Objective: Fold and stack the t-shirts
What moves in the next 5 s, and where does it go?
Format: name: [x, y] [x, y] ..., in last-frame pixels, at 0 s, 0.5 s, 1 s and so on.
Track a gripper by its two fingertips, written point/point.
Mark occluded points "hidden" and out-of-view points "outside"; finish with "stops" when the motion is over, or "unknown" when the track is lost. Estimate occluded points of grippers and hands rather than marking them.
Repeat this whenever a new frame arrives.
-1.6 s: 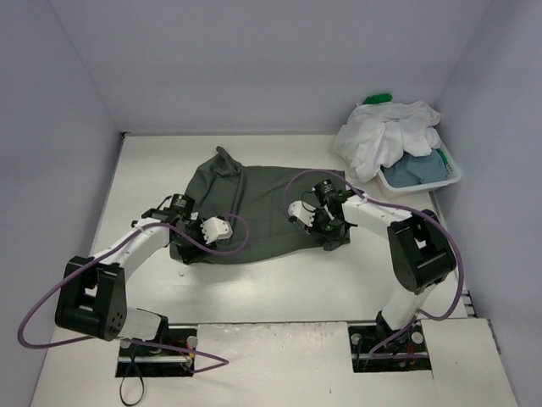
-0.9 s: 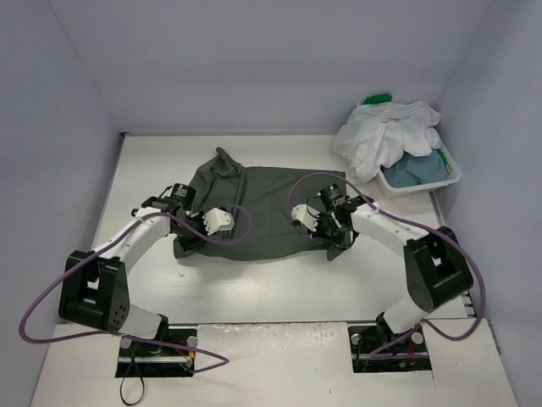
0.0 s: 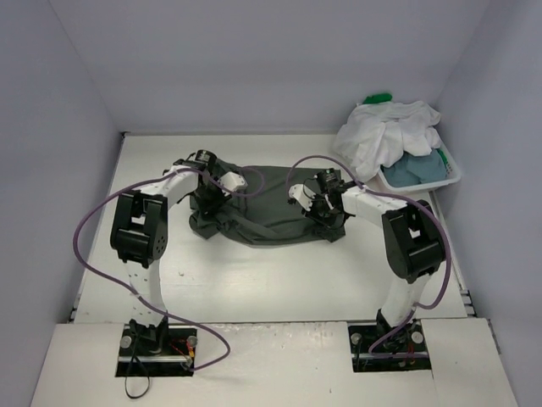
left gripper: [213, 213]/[221, 206] [207, 205]/[222, 193] [203, 212]/[223, 195] [203, 220]/[225, 202] [205, 223]/[227, 206] [208, 228]/[230, 210] [218, 237]/[241, 220] [221, 233]/[243, 218] [222, 233]/[244, 217] [225, 228]/[233, 223] [218, 215]/[221, 212]
right gripper: [319, 220]/[325, 224] [317, 212]/[331, 223] [315, 211]/[336, 226] [309, 225]/[329, 241] [305, 230]/[326, 244] [303, 233]/[326, 247] [306, 237]/[329, 248] [306, 240]/[330, 251] stops

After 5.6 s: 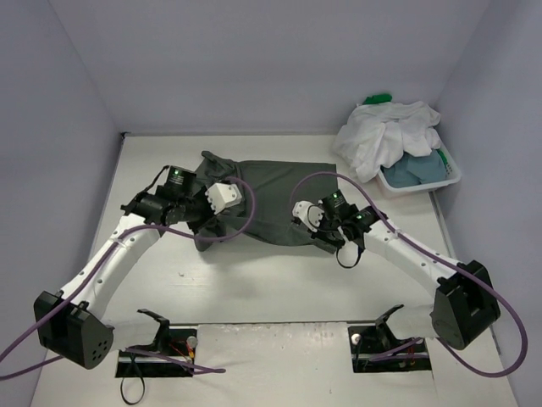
dark grey t-shirt: [263, 201] [263, 207] [264, 213] [267, 213] [268, 213] [268, 212] [268, 223] stops
left gripper: [206, 227]/[209, 225] [207, 261]/[217, 251] [209, 288]/[225, 273] [219, 281]/[234, 266] [228, 275]/[241, 259] [230, 258]/[236, 251] [216, 273]/[220, 269] [205, 287]/[220, 279] [202, 266]/[224, 254] [205, 235]/[222, 225] [206, 220]/[217, 210]
right gripper: [322, 240]/[326, 242] [333, 241]/[337, 243] [345, 242]/[348, 244] [353, 242]/[357, 243] [355, 242]/[358, 243] [354, 242]/[358, 243] [353, 242]/[357, 243] [353, 242]/[357, 243] [345, 228]/[357, 233] [332, 214]/[352, 225] [322, 216]/[343, 229]

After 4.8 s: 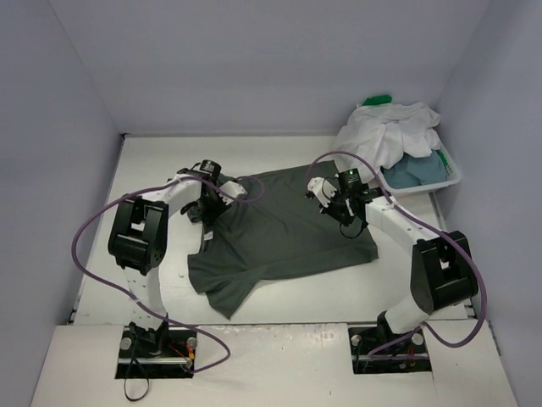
dark grey t-shirt: [270, 229] [265, 223] [260, 218] [256, 213] stops
left gripper: [209, 223]/[218, 215] [202, 216]/[216, 203] [196, 209]/[213, 192] [188, 212]/[210, 191] [180, 260]/[205, 239] [178, 271]/[205, 251] stops
right gripper: [324, 212]/[345, 226] [320, 220]/[342, 233] [315, 229]/[339, 240] [313, 246]/[339, 255] [318, 269]/[346, 274] [321, 269]/[345, 273] [320, 270]/[340, 273] [313, 279]/[335, 280] [312, 282]/[333, 283] [311, 281]/[331, 281] [311, 280]/[329, 279]

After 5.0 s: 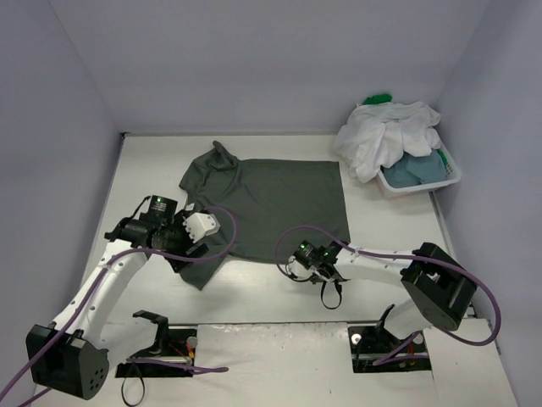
left gripper: [179, 270]/[207, 249] [184, 278]/[212, 260] [194, 291]/[222, 278] [202, 287]/[226, 271] [196, 276]/[222, 262] [193, 271]/[220, 258] [200, 290]/[224, 273] [208, 292]/[233, 274] [209, 289]/[232, 272] [210, 279]/[223, 270] [212, 269]/[215, 267]
right gripper: [311, 280]/[329, 279] [312, 278]/[328, 278] [312, 277]/[327, 277] [312, 277]/[326, 277] [317, 270]/[326, 271] [320, 265]/[325, 266] stops

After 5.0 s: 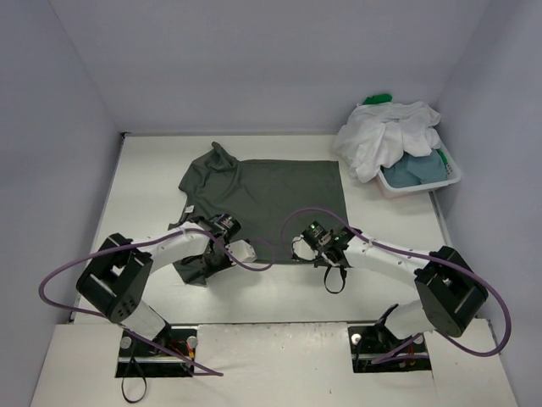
dark grey t-shirt: [256, 214] [257, 211] [258, 207] [260, 203] [261, 199] [263, 195] stops
left gripper: [212, 270]/[215, 268] [213, 255]/[216, 253] [209, 242]/[212, 239] [201, 220]/[204, 217] [206, 203]/[209, 200] [214, 189]/[218, 186] [217, 191]/[231, 186] [213, 190]/[235, 179] [206, 211]/[229, 198] [201, 226]/[223, 213] [197, 221]/[217, 211]
right gripper: [318, 265]/[323, 265] [320, 257]/[323, 258] [325, 243]/[328, 244] [324, 226]/[328, 226] [325, 213]/[328, 213] [326, 204]/[329, 205] [322, 199]/[334, 202] [320, 193]/[338, 197] [314, 200]/[335, 205] [310, 209]/[331, 215] [310, 212]/[329, 216]

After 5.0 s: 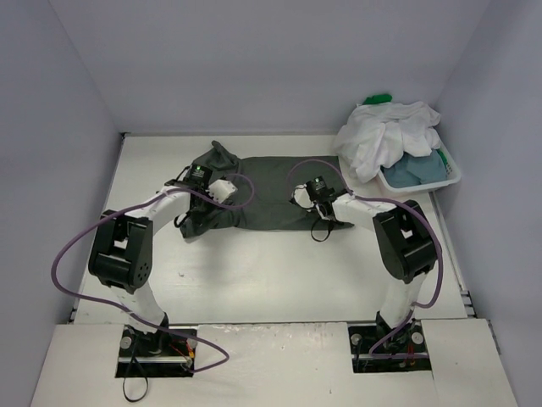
dark grey t-shirt: [264, 192] [263, 192] [261, 192] [258, 199] [258, 210] [261, 218] stops
left gripper: [197, 221]/[217, 211] [199, 216]/[208, 211] [198, 215]/[201, 213] [194, 223]/[198, 221] [184, 230]/[197, 222] [175, 230]/[199, 213] [189, 208]/[210, 189] [203, 186]/[221, 166] [212, 175]/[228, 154] [214, 176]/[230, 154] [216, 177]/[231, 156]
right gripper: [310, 212]/[329, 216] [314, 213]/[324, 216] [314, 215]/[319, 216] [312, 224]/[317, 225] [305, 229]/[318, 234] [296, 223]/[323, 235] [309, 203]/[331, 218] [322, 182]/[339, 201] [330, 172]/[344, 192] [333, 173]/[346, 191] [341, 183]/[346, 187]

